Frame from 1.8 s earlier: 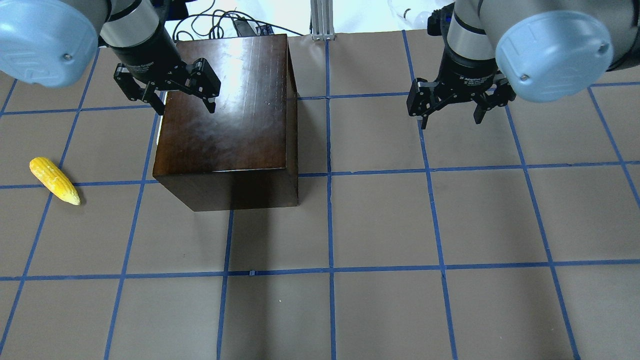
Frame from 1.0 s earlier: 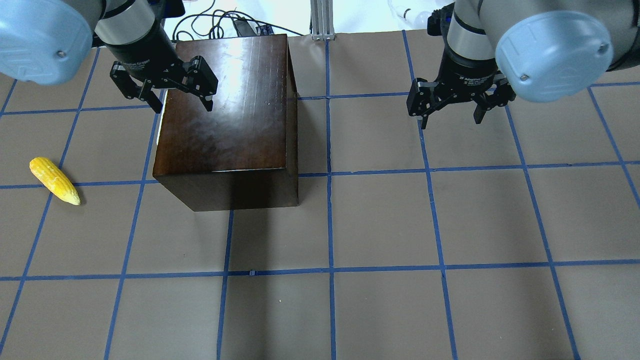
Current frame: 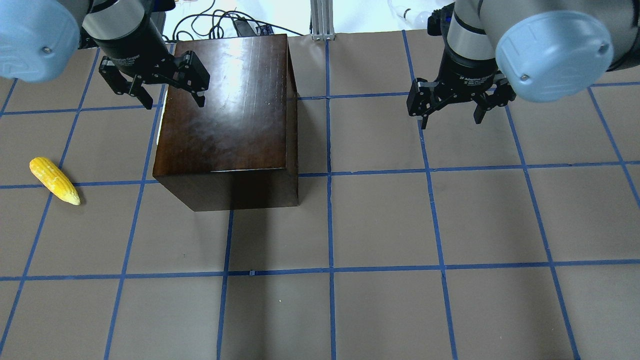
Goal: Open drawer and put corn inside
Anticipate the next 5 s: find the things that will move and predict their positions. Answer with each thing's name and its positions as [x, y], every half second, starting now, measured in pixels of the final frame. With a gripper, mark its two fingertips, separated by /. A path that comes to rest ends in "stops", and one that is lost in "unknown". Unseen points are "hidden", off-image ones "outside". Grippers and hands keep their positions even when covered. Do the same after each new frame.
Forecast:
robot's left gripper: [154, 106]/[201, 103] [117, 104]/[163, 96] [74, 98]/[116, 91] [84, 105]/[119, 99] [109, 111]/[139, 104] [127, 113]/[154, 105] [135, 116]/[161, 107] [141, 120]/[166, 110] [147, 122]/[172, 112] stops

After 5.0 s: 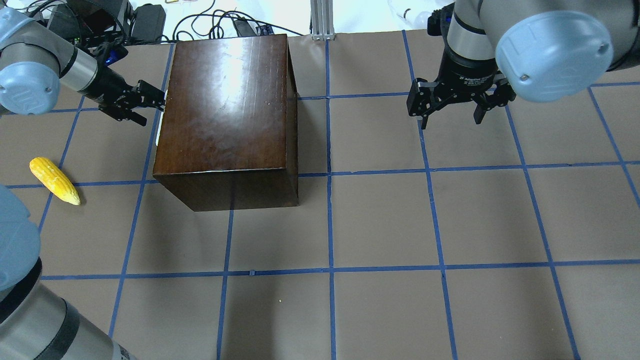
wooden drawer with white handle: [205, 123] [204, 123] [204, 123] [202, 123] [199, 123] [194, 123] [187, 123] [182, 124] [179, 124] [175, 124] [169, 124]
robot's left gripper: [148, 123]/[172, 113] [145, 122]/[169, 114] [144, 121]/[168, 115] [142, 121]/[166, 115] [139, 121]/[162, 115] [133, 122]/[156, 116] [126, 123]/[149, 118] [121, 124]/[143, 119] [116, 124]/[139, 120] [111, 120]/[134, 117] [103, 122]/[126, 119]

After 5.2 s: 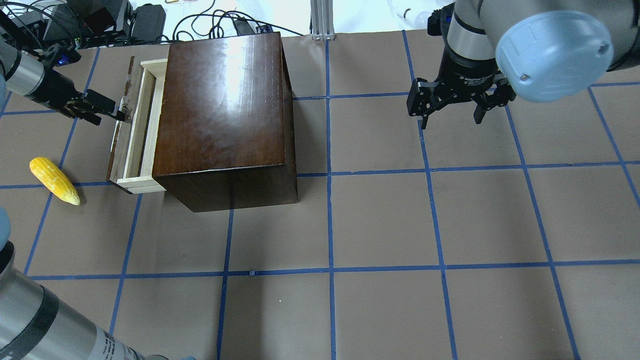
wooden drawer with white handle: [167, 124] [162, 124] [158, 125] stops
robot's left gripper: [102, 122]/[125, 119] [97, 121]/[120, 118] [91, 120]/[114, 119] [86, 119]/[108, 118] [63, 110]/[90, 107] [19, 128]/[52, 117] [17, 152]/[51, 134] [20, 168]/[54, 149] [23, 175]/[58, 157] [30, 180]/[64, 162] [33, 185]/[67, 168]

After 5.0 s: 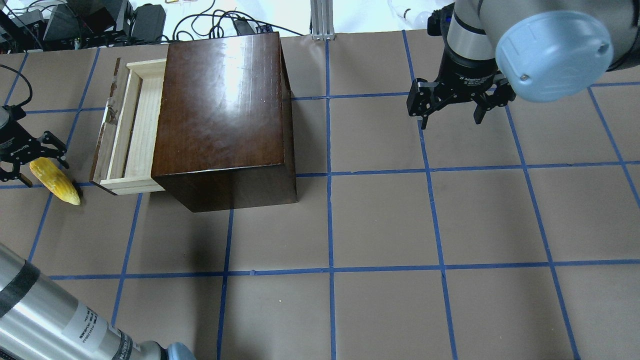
yellow corn cob: [54, 180] [54, 183] [47, 175] [34, 149] [29, 115] [40, 87] [66, 71] [102, 79] [126, 97] [137, 110] [141, 118]
robot's left gripper: [33, 185]/[67, 168] [44, 186]/[67, 174] [41, 176]/[56, 169] [28, 147]/[44, 140] [21, 110]/[31, 107] [27, 79]/[38, 76] [62, 63]/[73, 61] [104, 72]/[115, 71] [125, 93]/[135, 92] [136, 107]/[145, 106] [136, 109]/[151, 109]

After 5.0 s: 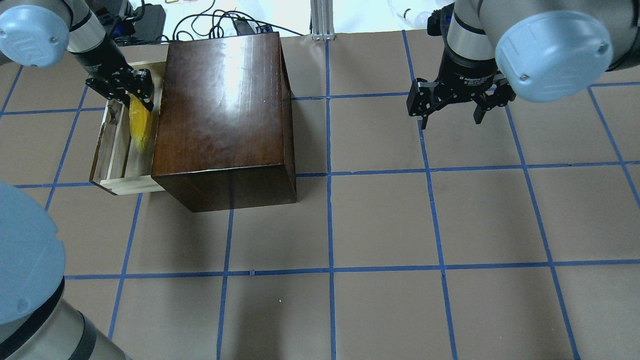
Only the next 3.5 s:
robot's left gripper: [136, 109]/[151, 109] [123, 103]/[156, 101] [104, 81]/[142, 79] [117, 70]/[157, 69] [143, 79]/[186, 78] [159, 95]/[203, 93] [159, 107]/[204, 107] [156, 102]/[202, 103]

